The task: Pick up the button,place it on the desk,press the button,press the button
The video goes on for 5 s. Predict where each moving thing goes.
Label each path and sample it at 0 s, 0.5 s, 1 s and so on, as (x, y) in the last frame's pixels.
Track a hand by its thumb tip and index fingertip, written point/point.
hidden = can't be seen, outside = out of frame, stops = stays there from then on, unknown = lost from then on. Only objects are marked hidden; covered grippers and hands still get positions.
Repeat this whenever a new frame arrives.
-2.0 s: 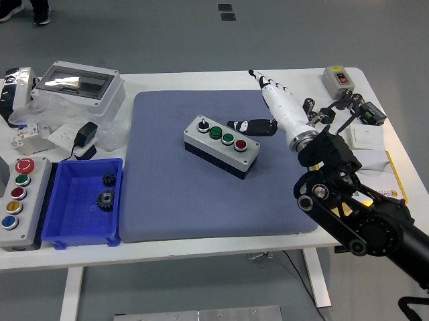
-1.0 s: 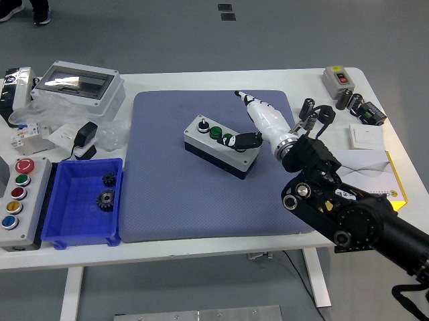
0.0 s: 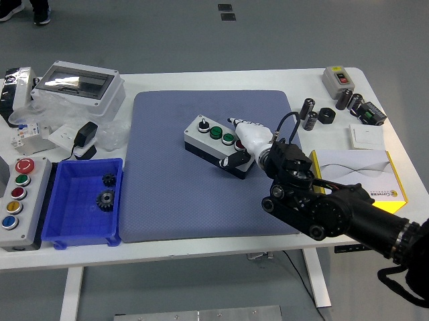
grey four-button control box: (222, 146) (223, 146) (225, 144) (219, 137) (220, 148) (226, 174) (231, 178) (236, 176) (238, 173) (239, 174) (241, 175)
white and black robot hand: (221, 164)/(229, 120) (219, 167)/(232, 123) (223, 163)/(233, 124) (219, 156)/(228, 118) (225, 171)/(219, 123) (233, 193)/(225, 150) (237, 197)/(231, 156) (244, 195)/(237, 153) (250, 190)/(237, 149) (251, 191)/(237, 151) (254, 191)/(239, 152)

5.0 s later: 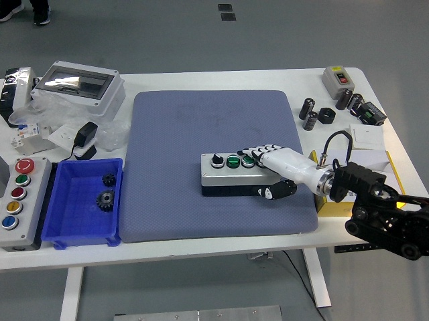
white and black robot hand: (254, 191)/(239, 152) (256, 191)/(241, 152) (280, 168)/(269, 126) (298, 172)/(280, 136) (290, 174)/(274, 152) (285, 175)/(267, 159) (282, 181)/(267, 162) (294, 145)/(275, 128) (269, 104)/(265, 74) (306, 126)/(299, 95) (340, 120)/(328, 95)

